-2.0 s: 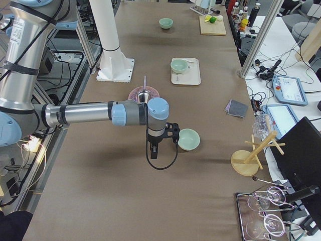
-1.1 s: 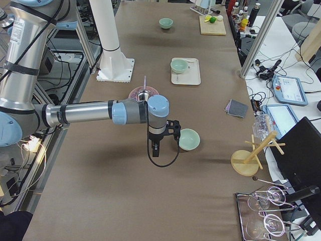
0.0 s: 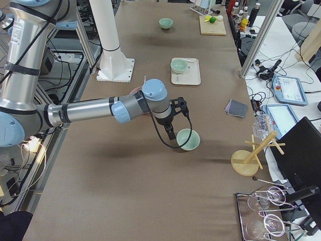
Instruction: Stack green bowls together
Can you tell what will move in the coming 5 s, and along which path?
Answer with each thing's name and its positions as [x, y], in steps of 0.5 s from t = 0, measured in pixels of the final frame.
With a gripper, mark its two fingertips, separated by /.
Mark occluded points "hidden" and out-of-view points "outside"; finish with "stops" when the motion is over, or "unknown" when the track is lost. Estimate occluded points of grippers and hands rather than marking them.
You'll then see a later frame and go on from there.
light green bowl: [166, 23] [166, 23] [166, 23] [166, 23] [166, 23] [166, 23] [168, 26] [170, 31] [173, 37] [174, 46] [176, 54]
robot's left gripper: outside [179, 3]/[175, 6] [175, 14]/[172, 17] [172, 18]/[169, 21] [169, 20]/[168, 22] [169, 21]/[168, 21] [167, 21]/[167, 21] [172, 25]/[171, 25] [174, 39]/[174, 39] [174, 52]/[174, 52] [176, 56]/[176, 56]
robot's right gripper: [167, 123]/[173, 138] [164, 129]/[168, 145] [163, 133]/[166, 148] stops

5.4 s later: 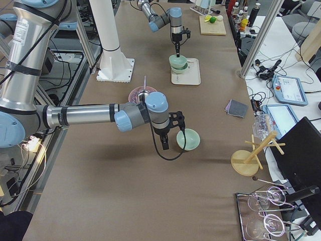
robot's left gripper: [178, 59]/[178, 59] [179, 59]/[179, 60] [179, 59]/[179, 60] [179, 59]/[179, 60] [179, 56]/[179, 59] [178, 42]/[177, 46] [184, 17]/[180, 21] [181, 9]/[178, 12] stops
robot's right gripper: [163, 132]/[166, 147] [163, 132]/[166, 147] [163, 132]/[166, 148] [163, 132]/[166, 148] [163, 133]/[166, 148] [165, 137]/[167, 152] [178, 142]/[181, 157] [195, 140]/[197, 154] [195, 138]/[196, 149] [188, 144]/[188, 155] [187, 146]/[187, 154]

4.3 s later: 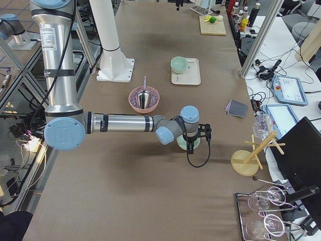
light green bowl: [188, 140] [188, 140] [188, 140] [189, 137] [191, 131] [193, 126] [192, 103] [191, 79] [188, 62] [183, 60] [179, 59]
robot's left gripper: [181, 7]/[177, 11] [181, 7]/[177, 11] [180, 7]/[177, 11] [180, 7]/[176, 11] [180, 7]/[176, 11] [180, 7]/[176, 11] [179, 7]/[176, 11] [178, 7]/[175, 10] [179, 1]/[176, 5] outside/[176, 1] outside/[176, 1]
robot's right gripper: [191, 140]/[191, 152] [187, 146]/[187, 156] [187, 145]/[187, 153] [187, 147]/[187, 152] [187, 147]/[187, 148] [195, 133]/[195, 134] [200, 102]/[200, 103] [193, 79]/[193, 79] [184, 67]/[184, 67] [176, 64]/[176, 65] [177, 65]/[177, 65]

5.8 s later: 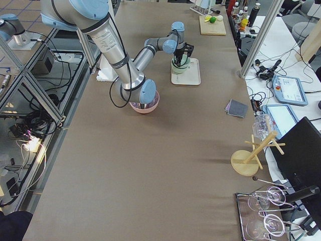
robot's right gripper: [179, 67]/[179, 67] [179, 68]/[179, 68] [178, 68]/[178, 69] [179, 66]/[177, 70] [182, 62]/[178, 70] [187, 67]/[184, 77] [193, 88]/[192, 98] [189, 115]/[187, 127] [182, 139]/[181, 153] [178, 142]/[176, 157] [180, 138]/[179, 153]

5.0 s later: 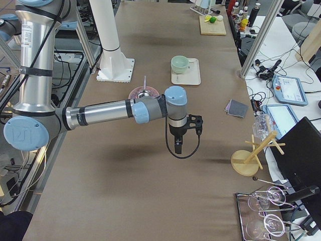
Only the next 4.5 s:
robot's right gripper: [180, 138]/[179, 153] [179, 139]/[178, 154] [176, 143]/[175, 158] [167, 151]/[163, 167] [160, 156]/[159, 173] [158, 157]/[157, 175] stops

